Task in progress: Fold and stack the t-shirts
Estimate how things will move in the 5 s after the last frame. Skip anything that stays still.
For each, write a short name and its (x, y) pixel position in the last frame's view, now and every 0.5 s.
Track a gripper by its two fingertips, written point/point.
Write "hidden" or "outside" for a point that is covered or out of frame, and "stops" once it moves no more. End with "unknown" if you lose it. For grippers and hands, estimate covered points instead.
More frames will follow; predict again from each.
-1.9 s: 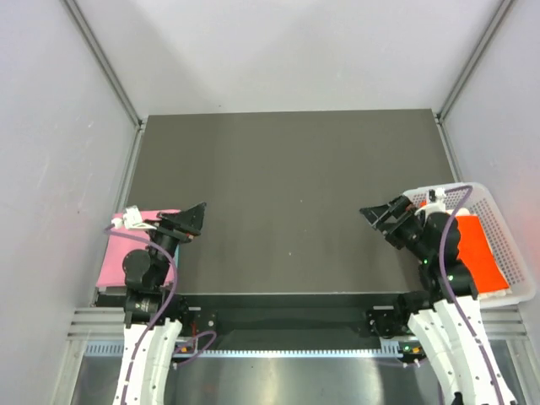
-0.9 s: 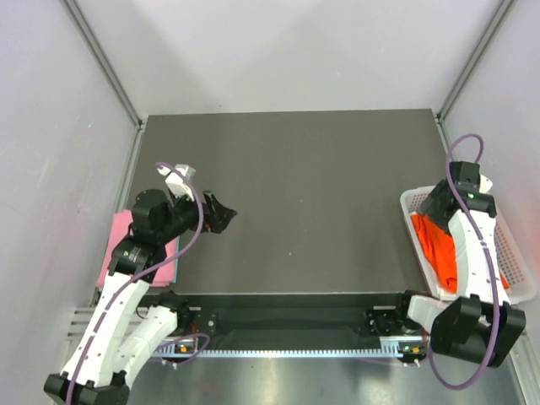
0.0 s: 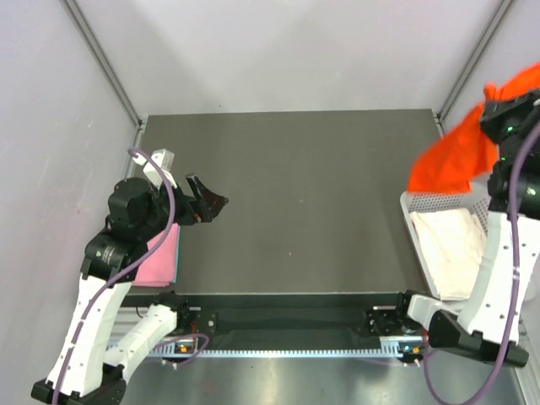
orange t-shirt: (472, 139) (315, 195) (306, 209) (299, 223) (297, 226) (290, 194) (258, 147) (222, 193) (239, 199) (255, 205) (262, 207)
robot's left gripper: (203, 201)/(227, 198) (197, 207)/(219, 198) (242, 229)/(263, 220) (243, 237)/(265, 232) (245, 240)/(258, 236) (246, 193)/(246, 193) (182, 103)/(182, 103) (146, 81)/(146, 81) (260, 116)/(265, 115) (239, 156)/(257, 154) (228, 245)/(242, 241)
robot's right gripper: (490, 104)/(491, 104) (318, 185)/(323, 187) (309, 241)/(324, 243) (293, 224)/(305, 222) (291, 220)/(297, 218) (296, 205)/(296, 205) (316, 124)/(316, 124) (305, 142)/(305, 142) (346, 162)/(350, 163) (357, 193)/(369, 196) (352, 196)/(366, 198)

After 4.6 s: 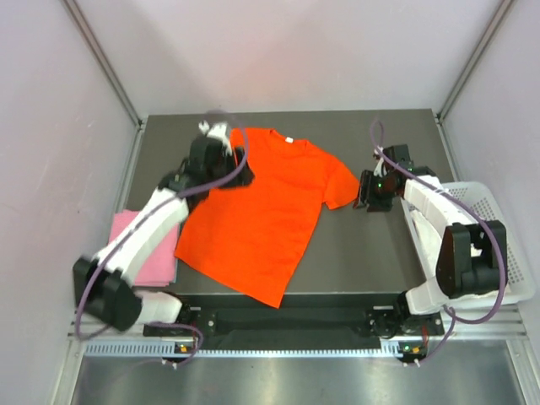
orange t-shirt: (260, 207) (262, 207) (264, 207) (267, 208) (296, 203) (297, 203) (298, 199) (289, 184) (286, 180) (290, 185) (292, 187)
robot's left gripper: (236, 179)/(254, 178) (226, 245)/(240, 240) (223, 244)/(239, 240) (236, 238)/(247, 236) (258, 224)/(272, 225) (216, 202)/(238, 197) (241, 190)/(241, 190) (240, 143)/(240, 143) (228, 152)/(243, 151) (224, 200)/(241, 197) (226, 249)/(245, 244)
robot's right gripper: (355, 208)/(367, 210) (355, 192)/(367, 193) (361, 190)/(368, 191) (373, 188)/(373, 188) (401, 173)/(401, 173) (399, 178)/(399, 178) (396, 184)/(396, 184) (391, 220)/(391, 220) (382, 235)/(382, 235) (379, 241)/(379, 241) (378, 252)/(378, 252)

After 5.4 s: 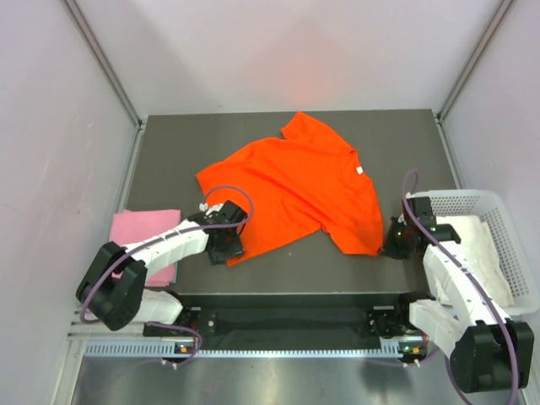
orange t-shirt: (293, 187) (295, 195) (296, 205) (296, 205) (298, 212) (300, 221) (302, 232) stops
robot's left gripper: (223, 262)/(238, 257) (220, 257)/(220, 257) (204, 249)/(227, 242) (229, 174)/(249, 167) (236, 193)/(250, 189) (229, 218)/(244, 213) (228, 259)/(245, 254) (243, 185)/(259, 176) (246, 189)/(260, 181) (238, 189)/(251, 182) (238, 191)/(251, 185)
robot's right gripper: (380, 252)/(380, 252) (380, 259)/(380, 259) (370, 246)/(388, 250) (346, 133)/(360, 135) (353, 144)/(363, 146) (359, 164)/(362, 165) (373, 197)/(376, 197) (347, 147)/(363, 149) (321, 141)/(335, 141) (327, 149)/(339, 147) (333, 147)/(334, 147)

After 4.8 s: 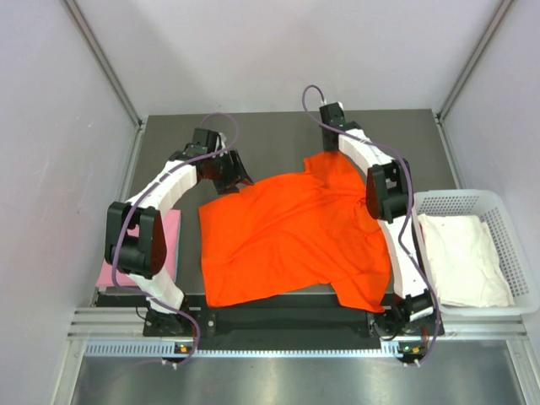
orange t-shirt: (302, 234) (302, 233) (298, 241) (295, 252) stops
robot's left gripper: (239, 191)/(252, 183) (232, 190)/(244, 184) (225, 199)/(237, 193) (215, 212)/(229, 204) (250, 193)/(268, 190) (258, 203)/(271, 202) (241, 226)/(255, 224) (224, 232)/(242, 228) (239, 210)/(251, 210) (239, 220)/(246, 220) (235, 211)/(235, 211)
robot's right gripper: (331, 149)/(335, 149) (335, 143)/(335, 143) (349, 170)/(349, 170) (368, 251)/(368, 251) (367, 263)/(368, 263) (367, 256)/(369, 256) (365, 254)/(366, 254) (362, 254)/(364, 254) stops

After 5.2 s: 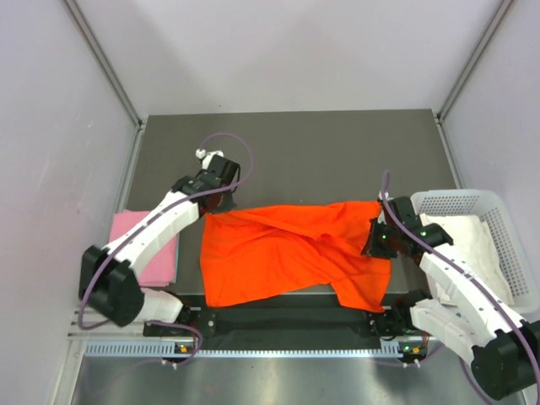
orange t-shirt: (295, 251) (297, 236) (300, 226) (300, 216) stops
robot's left gripper: (224, 207)/(224, 207) (230, 173)/(230, 173) (233, 161)/(233, 161) (221, 149)/(240, 144) (198, 158)/(215, 152) (227, 163)/(234, 159) (252, 157)/(258, 154) (238, 144)/(249, 139) (248, 158)/(253, 155) (265, 198)/(272, 196) (218, 159)/(232, 152)
robot's right gripper: (364, 252)/(364, 252) (373, 173)/(373, 173) (367, 153)/(367, 153) (365, 135)/(365, 135) (366, 135)/(366, 135) (364, 138)/(364, 138) (364, 139)/(364, 139) (363, 139)/(363, 139) (362, 141)/(362, 141) (362, 145)/(362, 145) (360, 131)/(372, 135)

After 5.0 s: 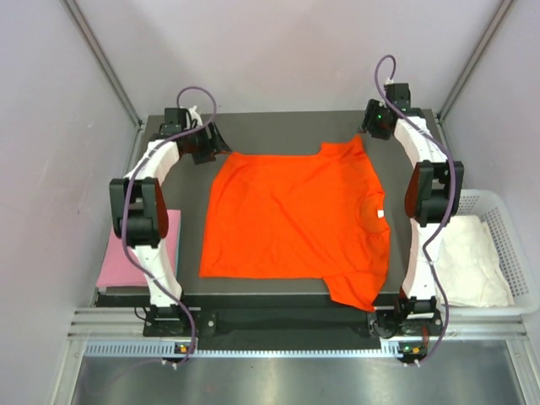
robot's left gripper: (218, 159)/(233, 152) (229, 173)/(239, 169) (218, 168)/(233, 164) (230, 163)/(230, 163) (266, 183)/(267, 183) (256, 185)/(274, 186) (285, 212)/(296, 216) (278, 213)/(292, 220) (284, 215)/(284, 215) (272, 201)/(272, 201) (239, 160)/(239, 160)
robot's right gripper: (359, 132)/(372, 136) (360, 149)/(373, 153) (353, 164)/(366, 167) (353, 163)/(366, 166) (354, 179)/(367, 182) (357, 181)/(369, 183) (358, 184)/(370, 187) (357, 188)/(369, 191) (361, 161)/(373, 165) (355, 145)/(366, 148) (352, 138)/(352, 138)

